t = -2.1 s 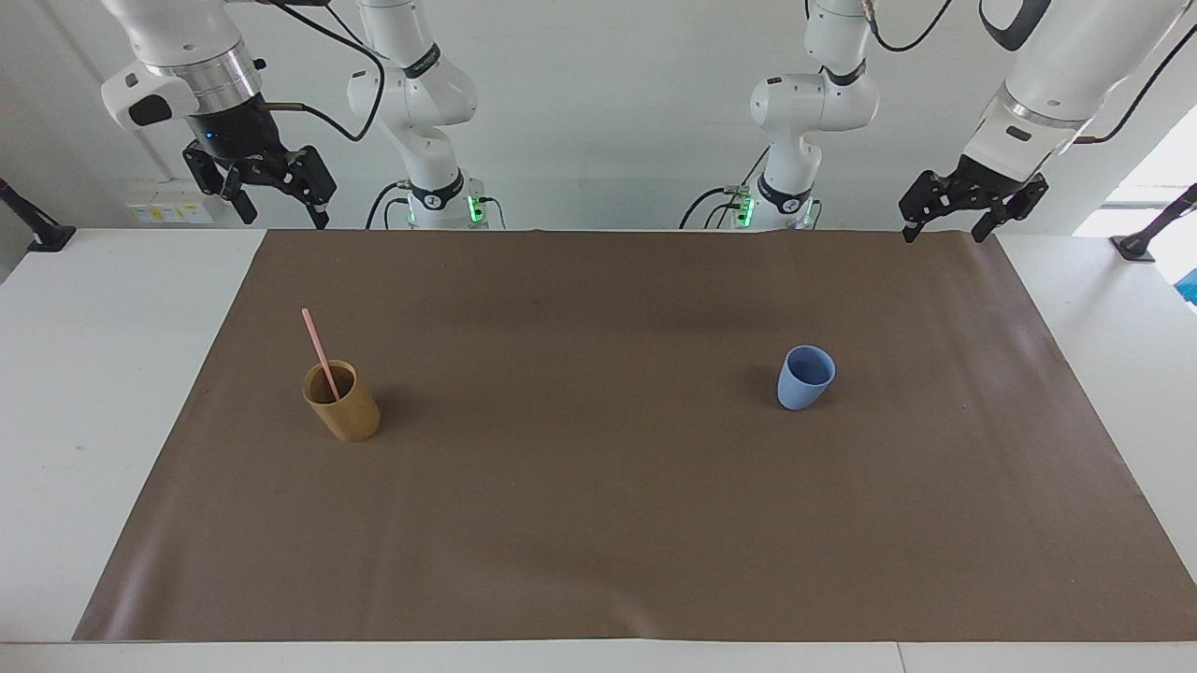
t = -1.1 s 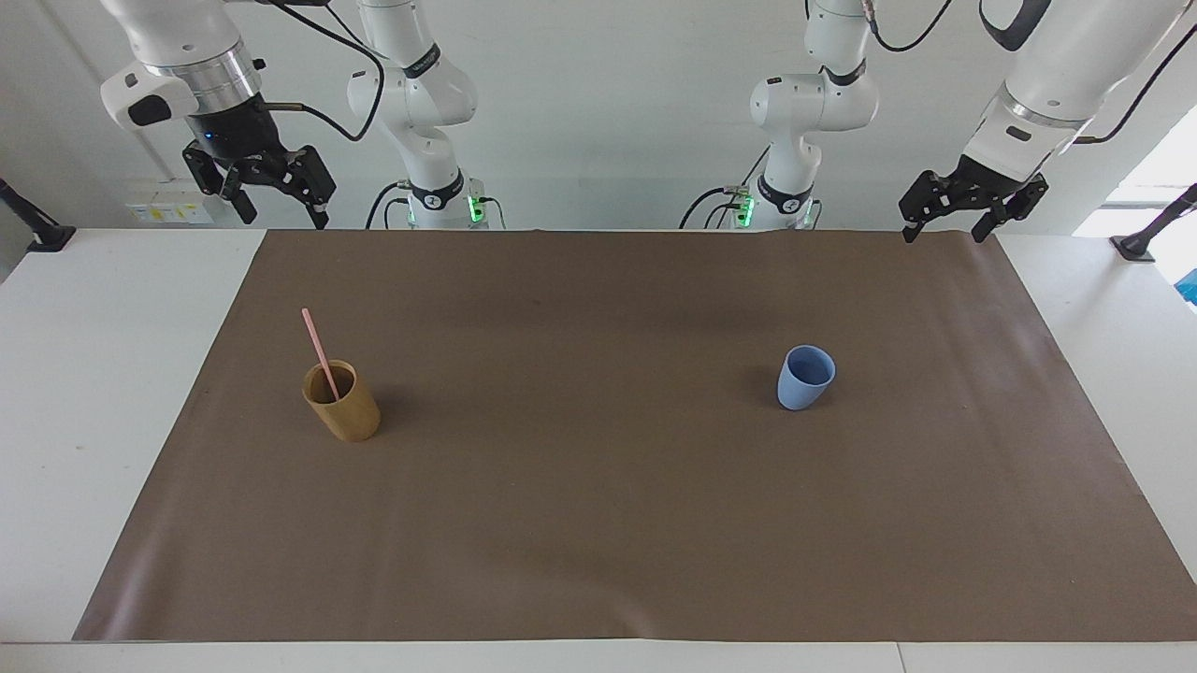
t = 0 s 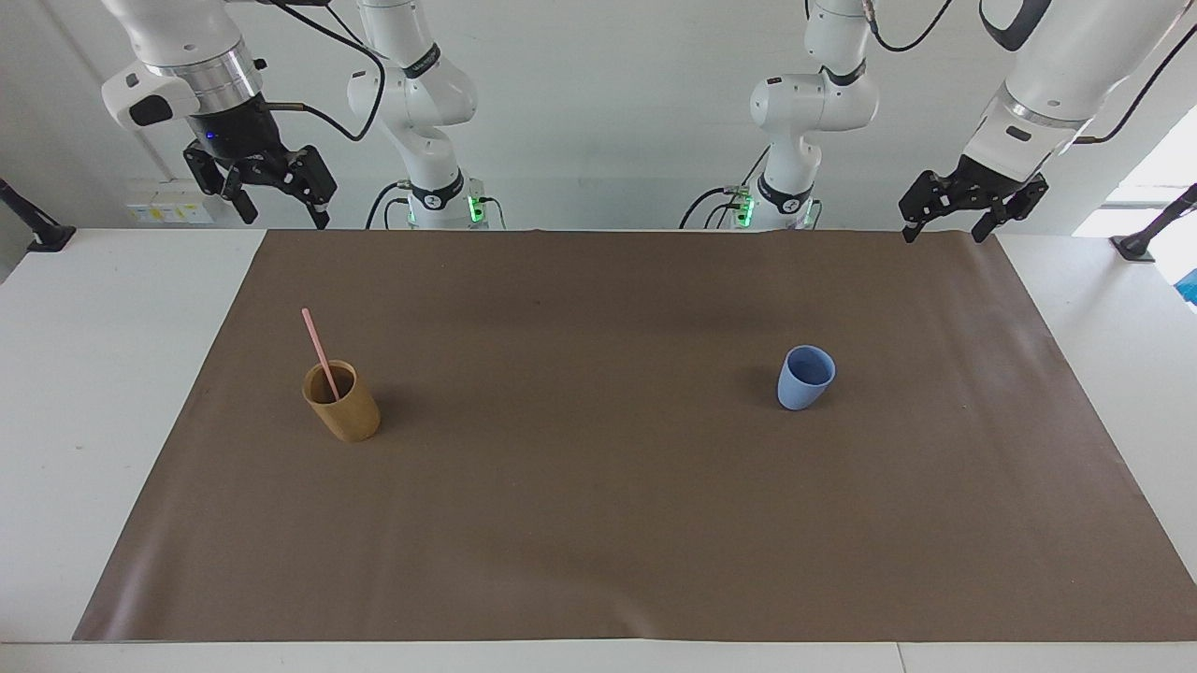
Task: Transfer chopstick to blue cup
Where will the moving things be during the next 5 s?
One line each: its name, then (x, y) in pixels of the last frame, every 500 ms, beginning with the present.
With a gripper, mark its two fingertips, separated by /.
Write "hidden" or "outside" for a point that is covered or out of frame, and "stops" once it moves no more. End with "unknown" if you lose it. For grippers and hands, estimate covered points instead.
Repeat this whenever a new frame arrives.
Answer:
robot's left gripper: (913, 237)/(978, 236) (913, 237)/(978, 236) (913, 237)/(978, 236) (913, 237)/(978, 236) (913, 237)/(978, 236) (913, 237)/(978, 236) (913, 237)/(978, 236) (908, 250)/(972, 249) (855, 345)/(911, 344) (808, 369)/(859, 368) (825, 377)/(852, 375)

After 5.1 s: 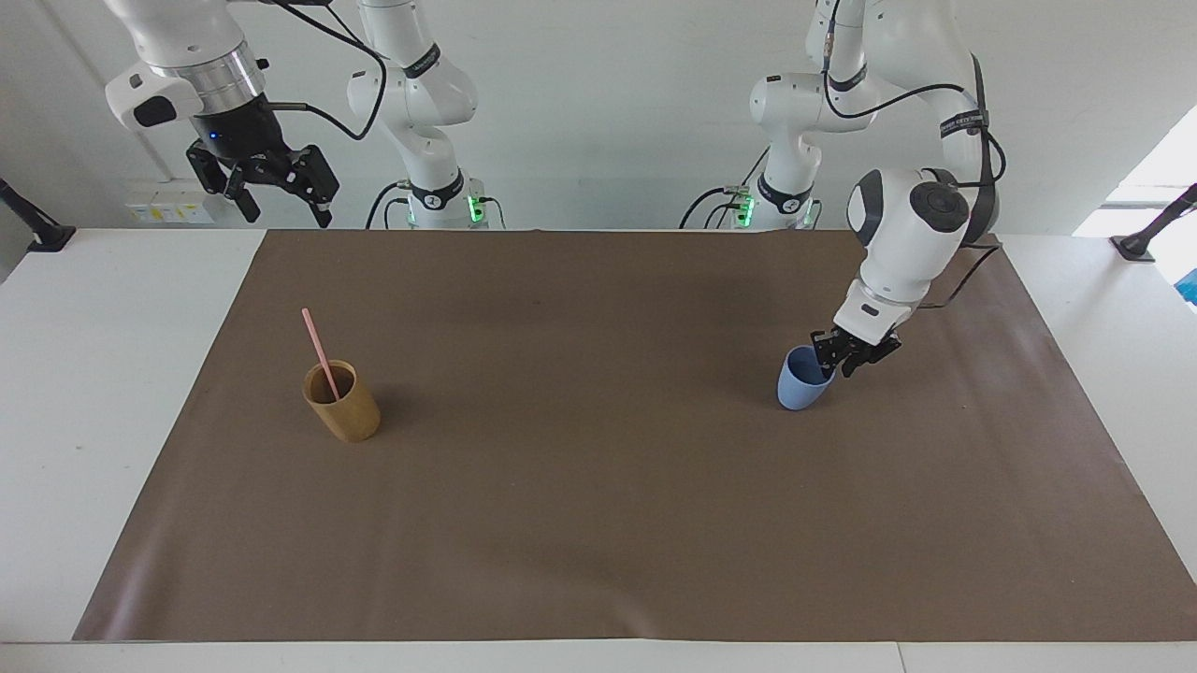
blue cup: (806, 378) (773, 375) (710, 369) (590, 368) (570, 376) stops
pink chopstick: (327, 368) (327, 368) (327, 368) (327, 368) (327, 368) (327, 368) (327, 369) (323, 370) (312, 362) (306, 329) (368, 289)
robot's left gripper: (826, 377)/(848, 376) (832, 380)/(834, 380) (701, 358)/(704, 358) (595, 365)/(598, 366) (592, 375)/(596, 376) (604, 357)/(652, 363) (768, 331)/(829, 333) (865, 293)/(928, 300) (896, 246)/(963, 252) (901, 232)/(968, 237) (900, 231)/(968, 237)
robot's right gripper: (257, 217)/(324, 222) (257, 217)/(324, 222) (253, 218)/(320, 223) (251, 229)/(316, 235) (261, 268)/(325, 273) (260, 311)/(320, 312) (277, 336)/(333, 336) (302, 343)/(320, 342) (303, 334)/(308, 333) (292, 289)/(297, 289) (341, 253)/(345, 253)

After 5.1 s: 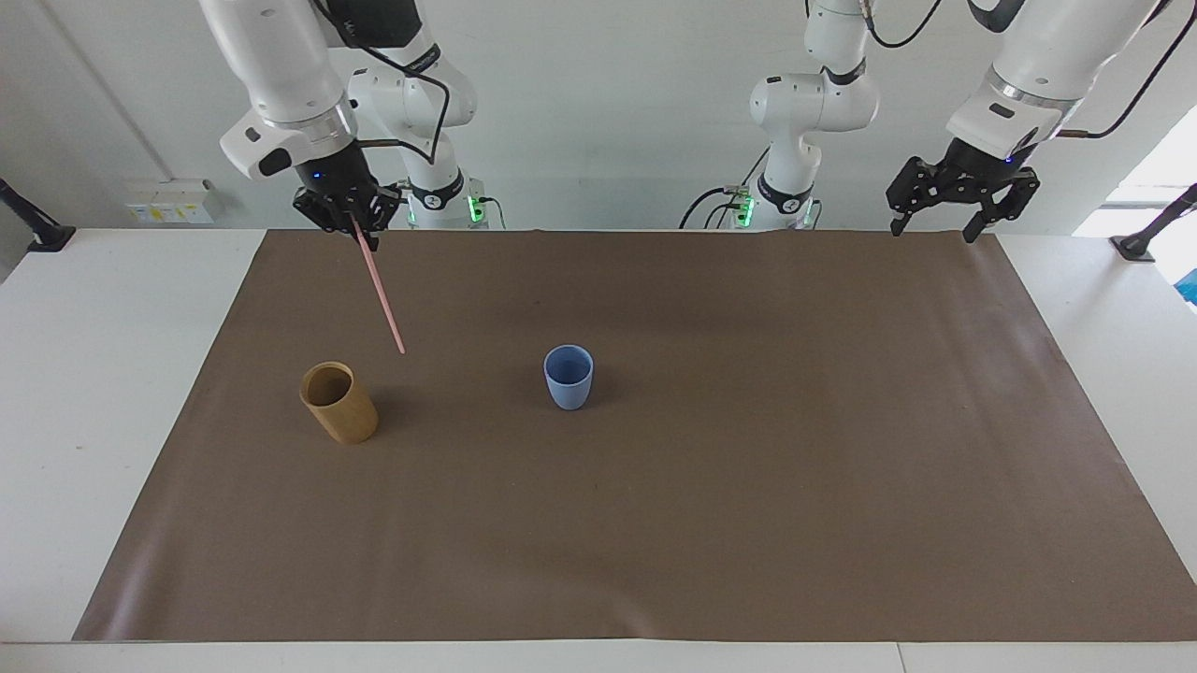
pink chopstick: (378, 284) (484, 276) (553, 293) (565, 327) (566, 341) stops
robot's right gripper: (354, 249)/(359, 249) (482, 230)/(487, 231) (562, 261)/(567, 262) (563, 290)/(567, 291) (560, 306)/(571, 310) (532, 296)/(583, 312) (415, 276)/(474, 284) (384, 259)/(445, 265) (349, 255)/(413, 264) (303, 204)/(370, 212) (309, 198)/(375, 205)

